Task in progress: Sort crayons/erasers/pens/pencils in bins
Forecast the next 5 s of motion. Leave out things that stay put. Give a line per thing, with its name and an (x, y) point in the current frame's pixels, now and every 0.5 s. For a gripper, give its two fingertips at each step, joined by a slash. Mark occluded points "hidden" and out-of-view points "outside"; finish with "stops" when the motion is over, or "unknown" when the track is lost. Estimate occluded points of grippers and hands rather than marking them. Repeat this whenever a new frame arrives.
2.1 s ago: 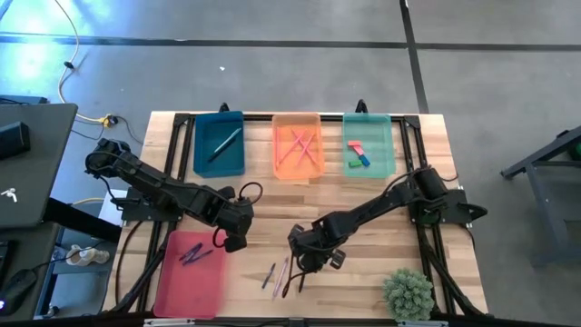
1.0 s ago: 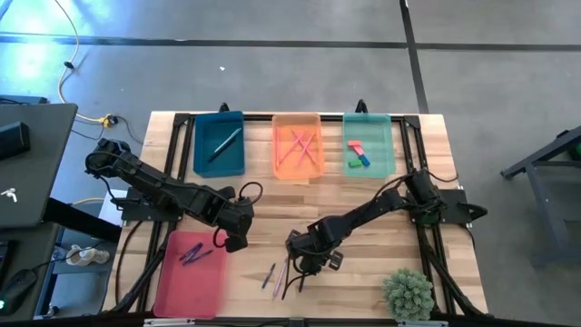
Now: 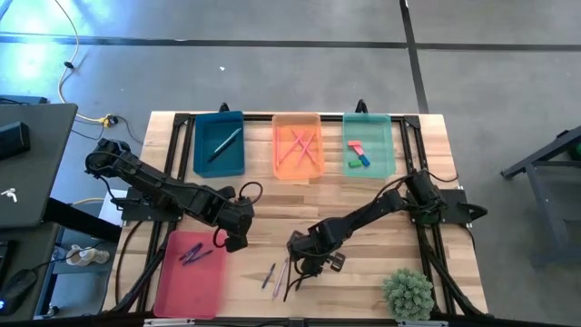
black pen: (303, 273) (306, 269) hidden hidden hidden (296, 223) (298, 220) (301, 217) stops
robot's left gripper: (243, 219)/(244, 225) (243, 219)/(244, 225) (242, 215)/(243, 227) (243, 212)/(244, 226) (259, 218)/(258, 232) (283, 220)/(280, 235) (296, 216)/(294, 232) (300, 215)/(299, 232) (300, 219)/(300, 229) (302, 217)/(302, 221) (302, 216)/(302, 220)
robot's right gripper: (315, 257)/(313, 256) (318, 256)/(316, 255) (316, 249)/(314, 248) (309, 236)/(308, 235) (308, 228)/(307, 227) (311, 215)/(310, 214) (313, 215)/(312, 213) (312, 212)/(311, 210) (309, 211)/(308, 209) (310, 211)/(309, 209) (310, 209)/(307, 203)

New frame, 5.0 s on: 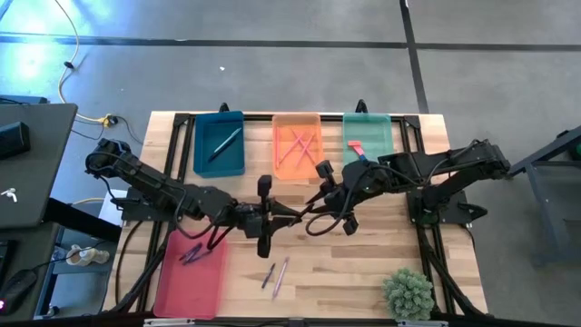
black pen: (301, 214) (295, 198) (273, 169) (245, 144) (229, 135) stops
robot's left gripper: (302, 216)/(302, 220) (298, 198)/(298, 201) (279, 167)/(280, 170) (246, 141)/(248, 143) (226, 132)/(227, 134) (223, 137)/(224, 139) (222, 139)/(224, 141) (222, 139)/(223, 141) (221, 138)/(225, 144) (241, 153)/(245, 159) (254, 189)/(258, 196)
robot's right gripper: (310, 209)/(307, 203) (312, 203)/(308, 190) (319, 197)/(316, 183) (315, 201)/(313, 188) (309, 200)/(308, 188) stops

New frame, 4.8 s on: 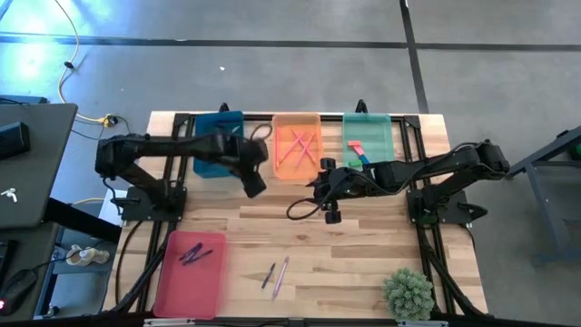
robot's left gripper: (252, 172)/(256, 178) (258, 212)/(262, 220) (263, 234)/(266, 241) (265, 251)/(267, 257) (268, 247)/(269, 254) (268, 260)/(270, 267) (268, 264)/(270, 271) stops

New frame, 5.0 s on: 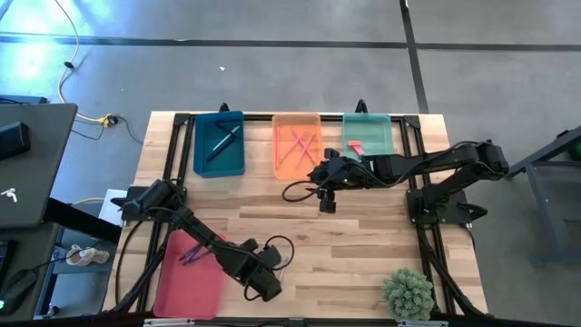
robot's left gripper: (266, 267)/(269, 273) (263, 268)/(263, 270) (264, 269)/(264, 269) (263, 264)/(263, 264) (227, 253)/(227, 253) (196, 266)/(197, 267) (191, 272)/(191, 272) (194, 269)/(195, 270) (195, 265)/(199, 270) stops
robot's right gripper: (306, 188)/(308, 176) (306, 188)/(308, 176) (306, 189)/(308, 177) (307, 195)/(307, 183) (304, 205)/(304, 193) (293, 220)/(292, 207) (285, 235)/(282, 222) (280, 245)/(276, 231) (284, 265)/(277, 253) (286, 269)/(279, 258) (290, 268)/(282, 259)

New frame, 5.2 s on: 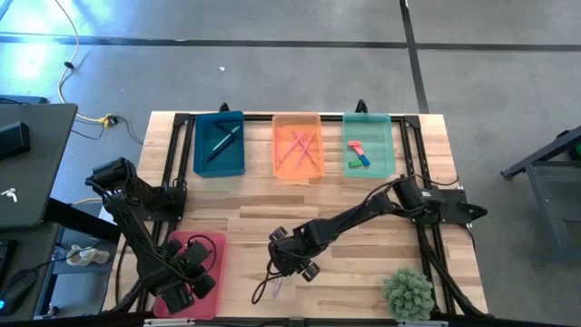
lavender pen: (281, 278) (281, 278) (281, 277) (282, 276) (282, 275) hidden hidden (288, 234) (271, 209) (249, 176) (248, 153)
robot's left gripper: (199, 264)/(203, 269) (199, 264)/(203, 269) (199, 264)/(203, 269) (199, 264)/(203, 269) (199, 264)/(203, 269) (198, 264)/(202, 269) (198, 264)/(202, 269) (204, 258)/(208, 263) (214, 248)/(217, 254) (215, 238)/(218, 243) (214, 196)/(218, 202)
robot's right gripper: (290, 266)/(282, 257) (287, 271)/(279, 263) (287, 277)/(280, 269) (287, 274)/(285, 272) (288, 273)/(288, 273) (290, 268)/(290, 267) (293, 259)/(293, 259) (295, 242)/(295, 242) (276, 209)/(276, 209) (254, 176)/(254, 176) (250, 152)/(250, 152)

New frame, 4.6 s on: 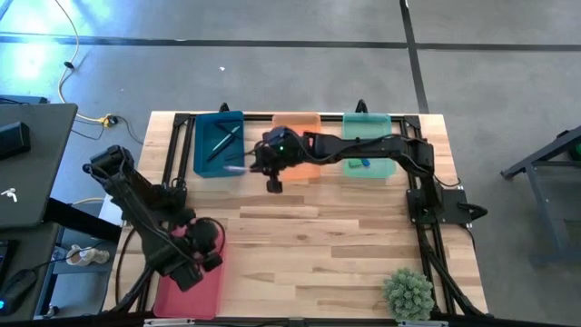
lavender pen: (245, 170) (249, 149) (246, 148) (242, 149) (237, 164) (235, 172) (234, 174) (234, 176) (234, 177) (225, 169) (219, 151)
robot's left gripper: (215, 229)/(218, 235) (213, 190)/(217, 195) (213, 168)/(217, 172) (202, 155)/(208, 161) (216, 160)/(221, 170) (224, 165)/(228, 177) (226, 169)/(228, 179) (227, 172)/(227, 175) (228, 174)/(228, 177) (224, 165)/(225, 167) (221, 148)/(223, 150)
robot's right gripper: (252, 172)/(252, 172) (252, 149)/(252, 148) (253, 150)/(253, 150) (246, 148)/(246, 147) (238, 163)/(238, 163) (238, 176)/(238, 175) (237, 175)/(237, 174) (237, 175)/(237, 175) (239, 177)/(236, 168) (249, 169)/(247, 157) (261, 171)/(259, 159)

